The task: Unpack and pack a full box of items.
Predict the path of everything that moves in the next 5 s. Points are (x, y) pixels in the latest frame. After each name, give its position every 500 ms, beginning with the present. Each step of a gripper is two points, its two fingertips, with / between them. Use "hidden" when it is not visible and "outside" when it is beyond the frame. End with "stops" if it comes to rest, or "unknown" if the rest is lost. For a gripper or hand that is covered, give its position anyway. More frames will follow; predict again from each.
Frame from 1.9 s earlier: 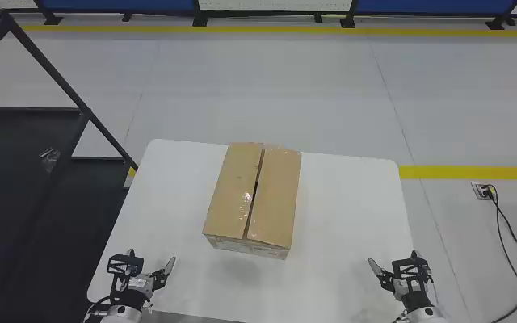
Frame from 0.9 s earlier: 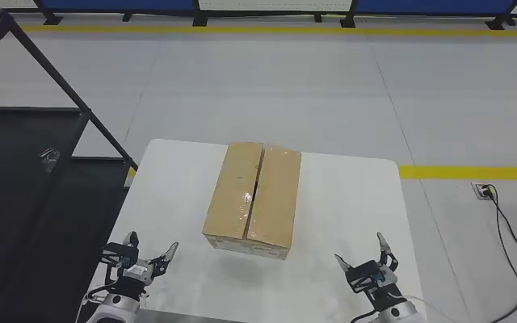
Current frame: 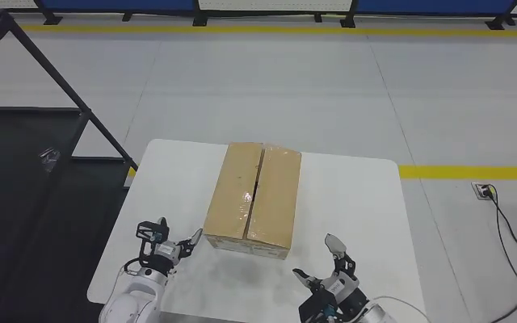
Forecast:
brown cardboard box: (253, 201) (258, 200) (260, 200) (267, 201) (272, 202) (272, 203) (272, 203) (274, 201) (276, 198) (280, 196) (283, 195)
clear tape strip: (271, 147) (269, 146) (267, 145) (263, 145) (258, 145) (257, 145) (257, 145) (256, 145) (254, 145) stops
robot's left gripper: (158, 219)/(203, 231) (173, 215)/(217, 230) (173, 218)/(216, 231) (189, 219)/(232, 236) (211, 222)/(252, 247) (159, 220)/(204, 230) (129, 229)/(176, 229) (123, 233)/(170, 231) (125, 229)/(171, 228) (126, 228)/(173, 227) (129, 228)/(175, 228)
robot's right gripper: (292, 273)/(332, 233) (292, 273)/(331, 233) (293, 272)/(332, 233) (304, 281)/(348, 243) (314, 281)/(366, 249) (300, 281)/(351, 246) (228, 287)/(266, 245) (230, 259)/(256, 228) (247, 250)/(273, 222) (265, 249)/(296, 223) (281, 245)/(318, 222)

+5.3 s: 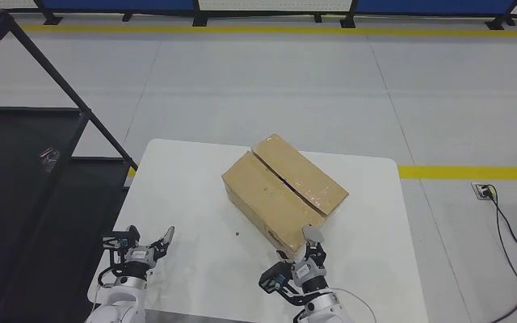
robot's left gripper: (128, 229)/(175, 228) (128, 228)/(175, 228) (128, 228)/(175, 227) (127, 228)/(174, 227) (126, 229)/(173, 228) (126, 230)/(173, 228) (130, 227)/(176, 227) (137, 221)/(181, 223) (145, 201)/(188, 200) (159, 192)/(200, 190) (173, 182)/(212, 181)
robot's right gripper: (276, 253)/(312, 225) (290, 250)/(326, 223) (300, 247)/(340, 220) (313, 238)/(357, 215) (329, 233)/(381, 216) (328, 233)/(380, 217) (327, 231)/(377, 215) (330, 228)/(376, 216) (342, 217)/(382, 210) (353, 220)/(391, 216) (351, 219)/(387, 215)

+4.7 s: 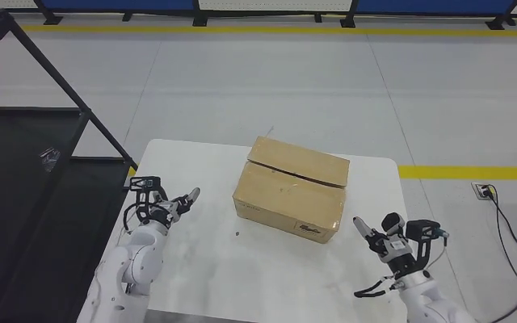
robot's left gripper: (159, 191)/(200, 189) (174, 170)/(217, 176) (178, 160)/(221, 172) (182, 155)/(223, 165) (188, 156)/(229, 165) (190, 170)/(232, 173) (195, 188)/(236, 184) (199, 188)/(239, 179) (209, 186)/(243, 177) (214, 189)/(239, 179) (220, 190)/(236, 183)
robot's right gripper: (353, 220)/(391, 216) (359, 219)/(391, 216) (364, 217)/(397, 217) (363, 220)/(397, 220) (366, 226)/(401, 226) (366, 226)/(401, 226) (366, 226)/(401, 226) (361, 219)/(394, 220) (366, 226)/(399, 228) (365, 229)/(398, 230) (376, 236)/(409, 238)

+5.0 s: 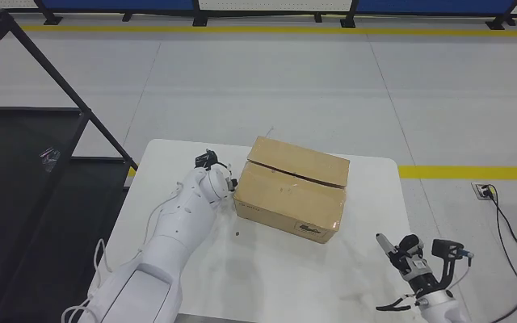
robot's left gripper: (220, 190)/(236, 183) (224, 187)/(231, 185) (227, 181)/(228, 181) (219, 169)/(219, 169) (205, 166)/(206, 166) (205, 186)/(205, 186) (189, 182)/(225, 181) (167, 176)/(207, 178) stops
robot's right gripper: (376, 236)/(409, 238) (387, 241)/(419, 245) (387, 241)/(419, 245) (387, 225)/(415, 231) (387, 222)/(418, 235) (366, 204)/(398, 220) (361, 200)/(389, 218) (351, 193)/(376, 210) stops

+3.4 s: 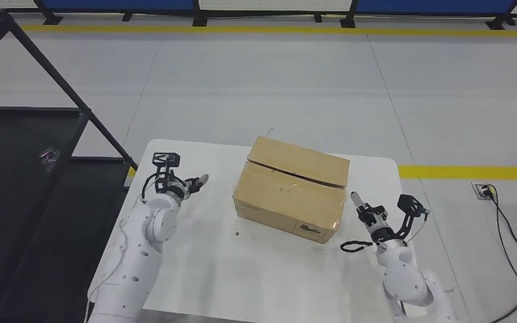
brown cardboard box: (292, 190) (291, 191) (289, 192) (288, 193) (287, 193) (286, 194) (285, 195) (284, 196) stops
clear tape strip: (249, 154) (248, 155) (247, 156) (246, 157) (245, 157) (244, 158) (243, 159) (242, 160) stops
robot's left gripper: (169, 175)/(209, 176) (167, 177)/(207, 179) (167, 177)/(207, 179) (167, 177)/(207, 179) (167, 177)/(207, 179) (167, 177)/(207, 179) (167, 177)/(207, 179) (167, 177)/(207, 179) (167, 177)/(207, 179) (167, 177)/(207, 180) (179, 177)/(219, 186)

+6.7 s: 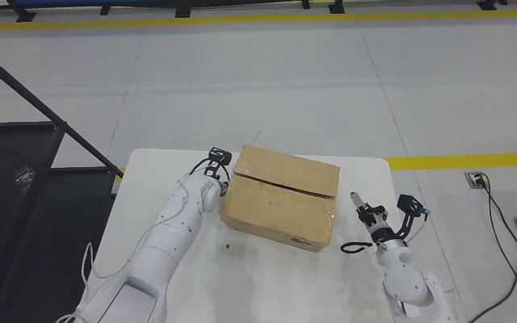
clear tape strip: (239, 161) (239, 161) (239, 161) (228, 163) (209, 167) (190, 171) (172, 178) (156, 182) (149, 175) (147, 176) (153, 172)
robot's left gripper: (214, 180)/(231, 186) (221, 183)/(228, 186) (223, 181)/(223, 181) (218, 175)/(219, 175) (201, 172)/(201, 172) (169, 182)/(169, 182) (147, 177)/(148, 177) (137, 175)/(138, 175) (121, 160)/(121, 160) (120, 161)/(121, 161) (125, 154)/(125, 154)
robot's right gripper: (351, 193)/(376, 210) (351, 193)/(376, 210) (351, 193)/(376, 210) (351, 193)/(376, 210) (351, 193)/(376, 210) (351, 193)/(376, 210) (351, 193)/(376, 210) (351, 193)/(376, 210) (346, 197)/(357, 204) (348, 208)/(349, 204) (345, 211)/(345, 206)

